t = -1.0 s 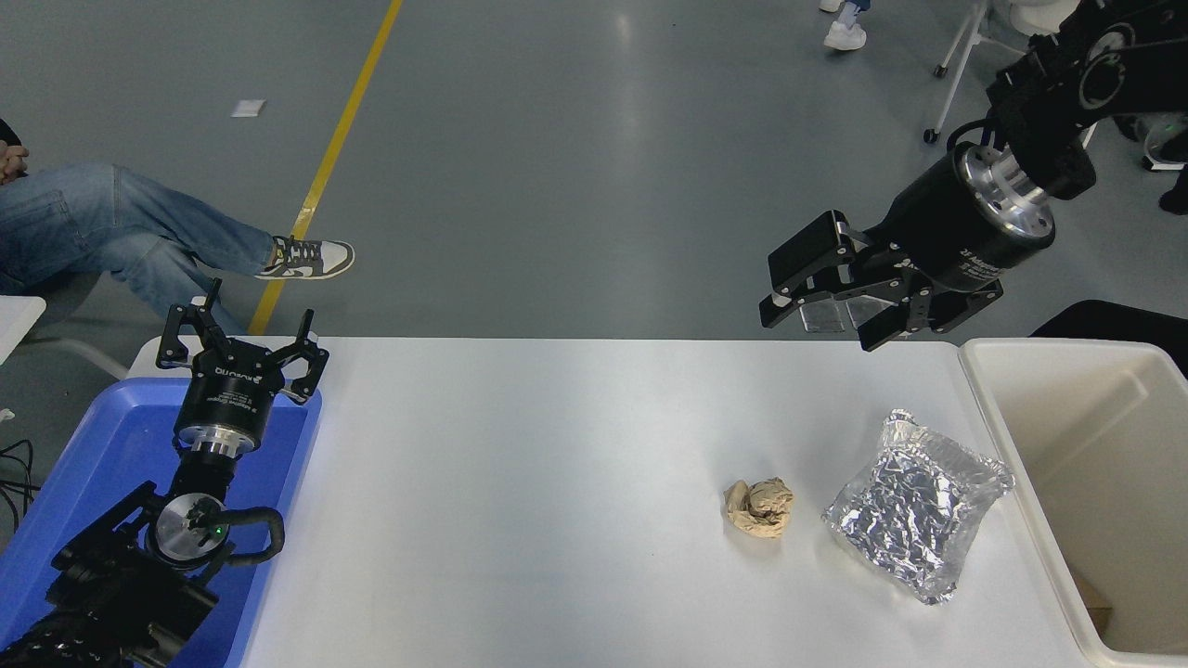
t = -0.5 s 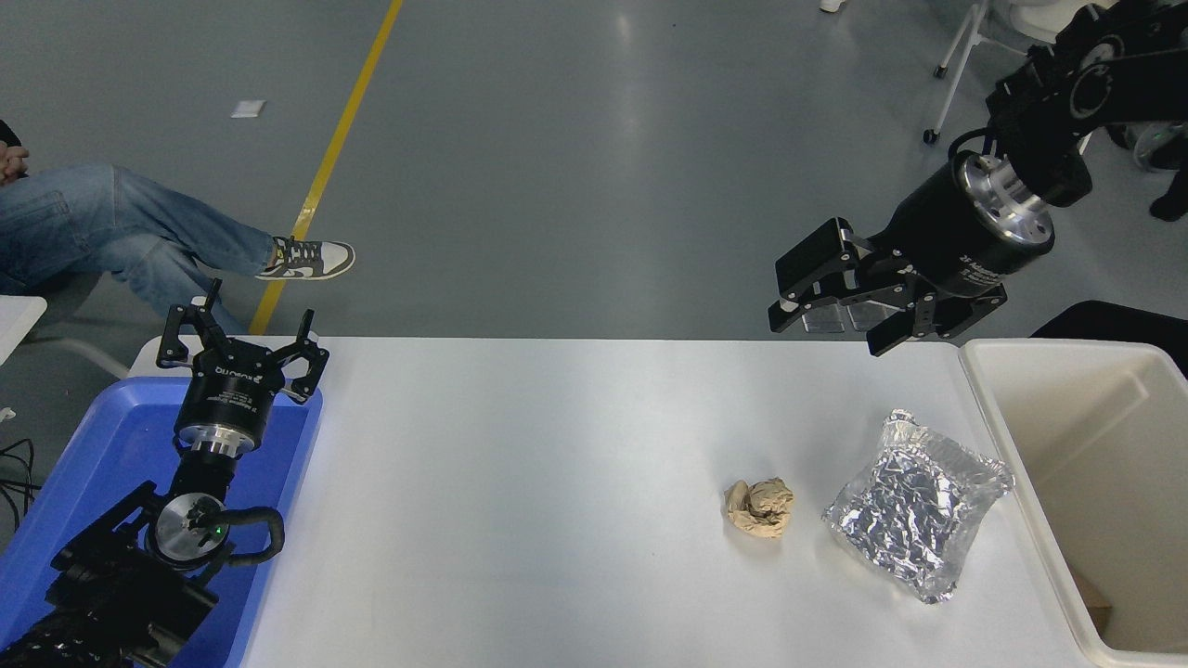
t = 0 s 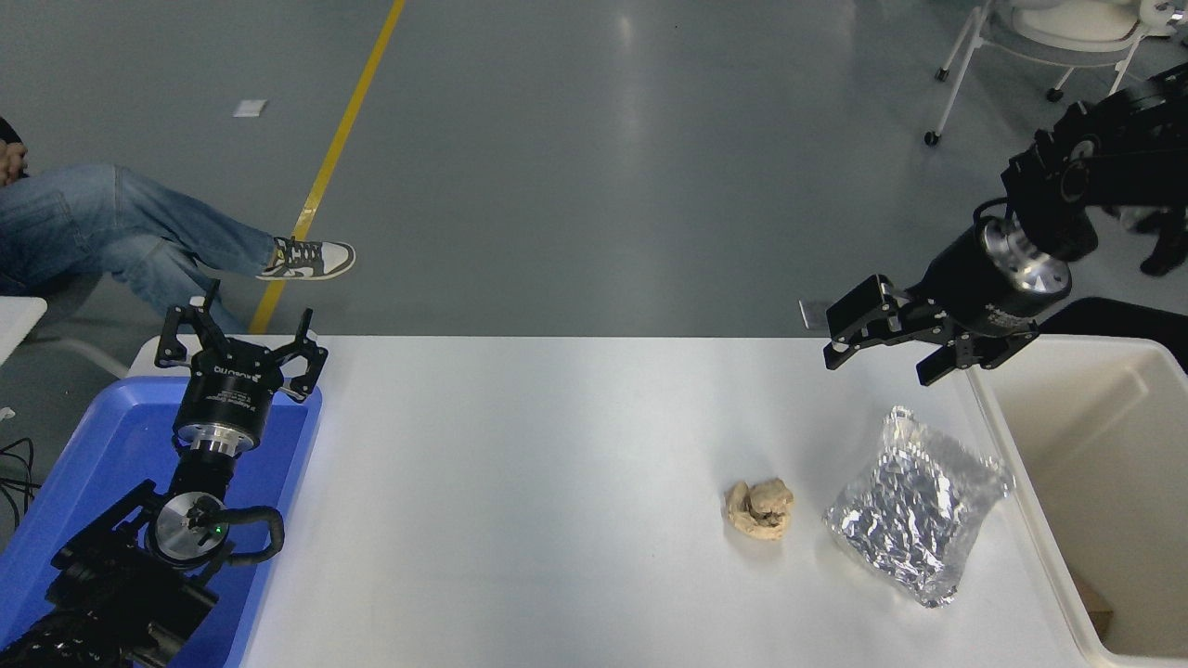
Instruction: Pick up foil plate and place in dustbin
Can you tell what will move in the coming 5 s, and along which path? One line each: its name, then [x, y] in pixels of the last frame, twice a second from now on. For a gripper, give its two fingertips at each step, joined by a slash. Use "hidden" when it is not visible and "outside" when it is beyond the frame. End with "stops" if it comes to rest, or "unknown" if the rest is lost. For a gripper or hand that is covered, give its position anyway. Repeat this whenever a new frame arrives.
crumpled foil plate: [917, 505] [917, 505] [917, 505] [913, 503] [925, 483] [972, 395] [1024, 286] [1097, 271] [1167, 329] [1150, 450] [1132, 508]
robot's right gripper: [840, 368]/[926, 383] [938, 443]/[1021, 464] [942, 501]/[1019, 527] [954, 543]/[954, 543] [962, 529]/[962, 529] [1047, 430]/[1047, 430] [1094, 292]/[1094, 292] outside outside outside [1155, 509]/outside

